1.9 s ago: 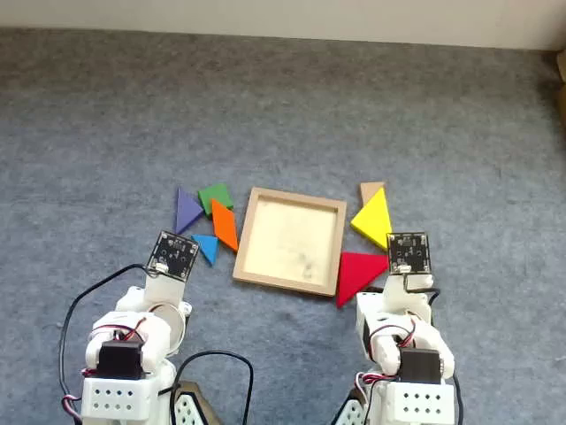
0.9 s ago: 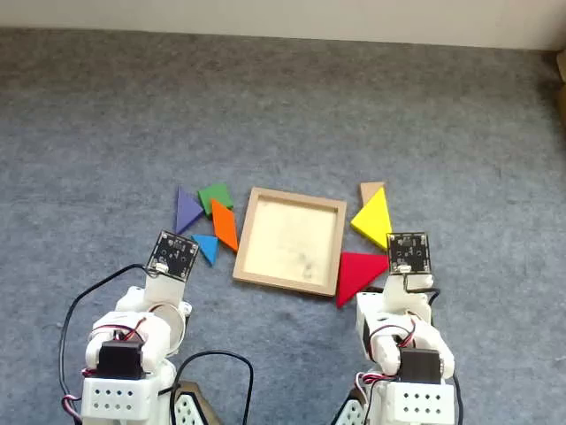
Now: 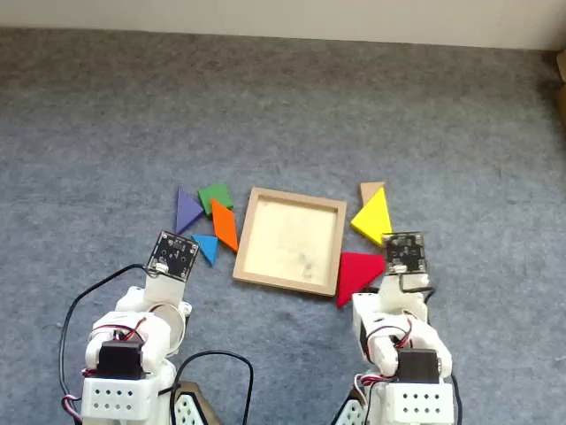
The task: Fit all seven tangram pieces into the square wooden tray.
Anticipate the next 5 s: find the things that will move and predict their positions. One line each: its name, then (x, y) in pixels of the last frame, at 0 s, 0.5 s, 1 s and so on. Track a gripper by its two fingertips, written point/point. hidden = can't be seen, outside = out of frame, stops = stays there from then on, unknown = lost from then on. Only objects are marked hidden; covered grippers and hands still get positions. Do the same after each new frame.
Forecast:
large yellow triangle: (375, 220) (375, 220) (375, 220) (375, 220) (375, 220) (375, 220) (377, 220) (378, 220) (379, 220) (381, 221) (387, 215)
right gripper: (371, 290)/(382, 291) (377, 288)/(387, 289) (383, 255)/(394, 255) (372, 220)/(383, 219) (360, 210)/(379, 207) (356, 221)/(392, 214) (359, 217)/(400, 214) (361, 214)/(401, 214) (361, 215)/(401, 216) (363, 218)/(399, 220) (369, 210)/(400, 212)

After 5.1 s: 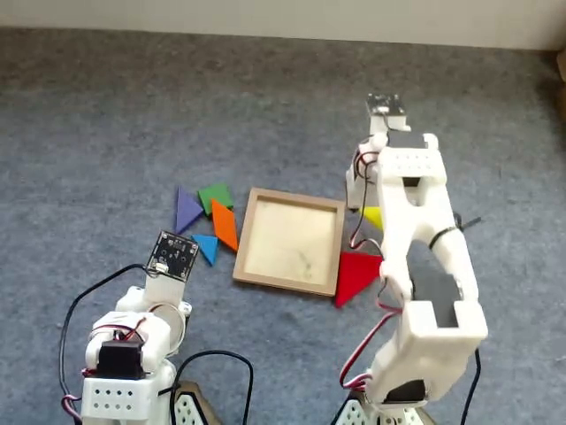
large yellow triangle: (388, 214) (396, 261) (400, 280) (400, 280) (399, 280) (395, 285) (389, 295) (381, 305) (374, 315) stops
large red triangle: (357, 272) (357, 272) (357, 272) (357, 272) (357, 271) (356, 267) (356, 261) stops
right gripper: (371, 208)/(401, 210) (336, 211)/(361, 212) (345, 230)/(368, 232) (376, 265)/(403, 268) (381, 277)/(418, 284) (376, 274)/(415, 285) (376, 280)/(410, 293) (373, 288)/(406, 300) (371, 296)/(401, 306) (366, 301)/(397, 312) (359, 304)/(392, 317)

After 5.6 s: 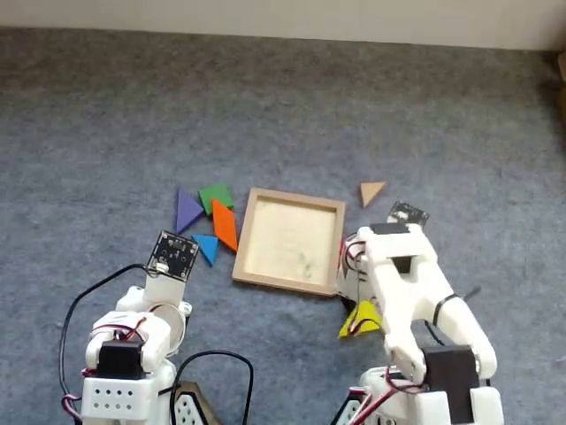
large yellow triangle: (370, 316) (373, 296) (376, 290) (378, 293) (380, 292) (382, 290) (382, 290) (382, 290) (383, 285) (384, 211) (387, 212)
large red triangle: (358, 257) (360, 254) (361, 252) (361, 252) (361, 250) (362, 248) (363, 248) (363, 248) (362, 238) (362, 232) (362, 232)
right gripper: (351, 307)/(386, 323) (357, 290)/(391, 303) (359, 282)/(394, 296) (359, 282)/(397, 299) (361, 277)/(400, 294) (365, 269)/(404, 284) (368, 262)/(408, 277) (362, 277)/(403, 292) (362, 280)/(394, 294) (373, 235)/(399, 244) (375, 237)/(402, 243)

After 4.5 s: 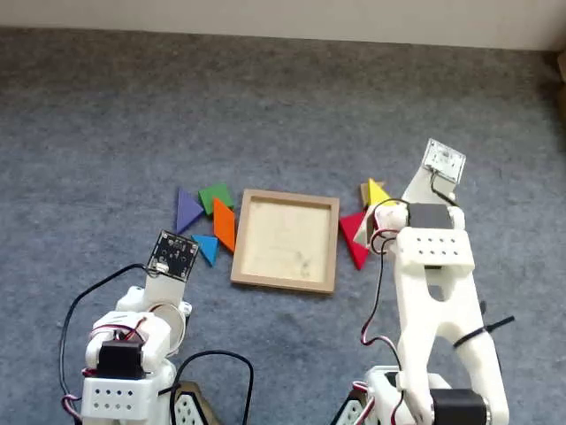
large yellow triangle: (384, 211) (387, 212) (389, 213) (391, 214) (389, 214) (371, 209) (354, 203) (319, 219) (300, 250) (311, 256) (317, 254)
right gripper: (373, 235)/(399, 244) (375, 237)/(402, 243) (378, 225)/(401, 230) (381, 213)/(401, 218) (380, 201)/(397, 206) (364, 195)/(380, 197) (348, 188)/(362, 189) (313, 204)/(327, 203) (289, 236)/(307, 233) (313, 231)/(336, 231) (334, 221)/(360, 223)

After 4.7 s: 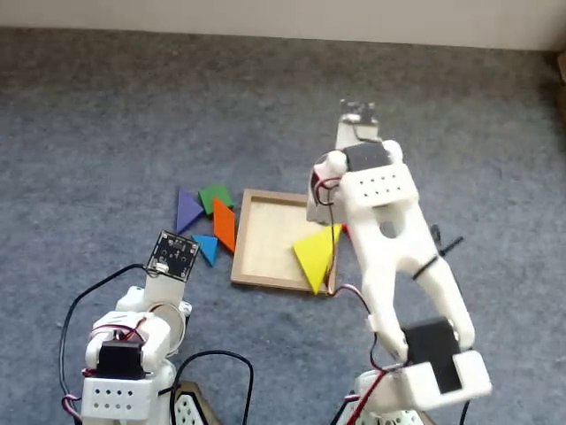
large yellow triangle: (317, 254) (317, 254) (317, 254) (314, 253) (307, 250) (301, 249) stops
large red triangle: (363, 222) (363, 222) (363, 222) (360, 222) (353, 221) (349, 220) (349, 220) (350, 223) (354, 251) (359, 290) (360, 303)
orange parallelogram: (225, 224) (225, 224) (225, 224) (221, 224) (213, 224) stops
right gripper: (329, 222)/(354, 224) (337, 220)/(364, 222) (345, 217)/(375, 220) (346, 212)/(383, 216) (349, 207)/(389, 206) (343, 202)/(386, 200) (332, 197)/(375, 205) (326, 203)/(369, 216) (337, 227)/(380, 234) (359, 251)/(399, 247) (369, 275)/(408, 265)

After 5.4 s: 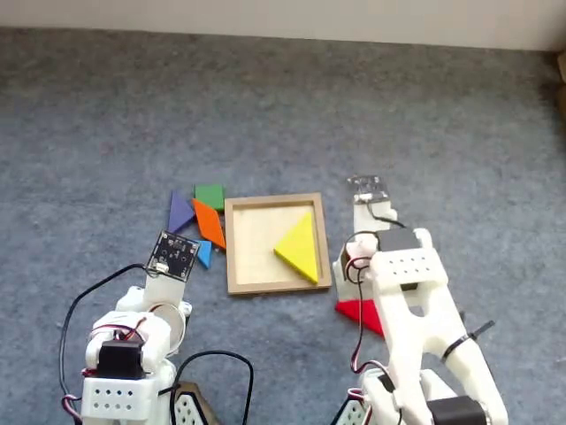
large red triangle: (362, 305) (362, 305) (362, 305) (362, 306) (363, 307) (363, 310) (361, 315) (358, 319) (356, 324) (357, 322) (359, 321)
right gripper: (356, 297)/(397, 292) (335, 304)/(375, 297) (336, 309)/(376, 303) (339, 306)/(378, 303) (340, 310)/(377, 306) (341, 314)/(376, 309) (339, 320)/(373, 314) (337, 327)/(370, 319) (334, 334)/(366, 324) (336, 330)/(367, 320) (338, 327)/(369, 317)

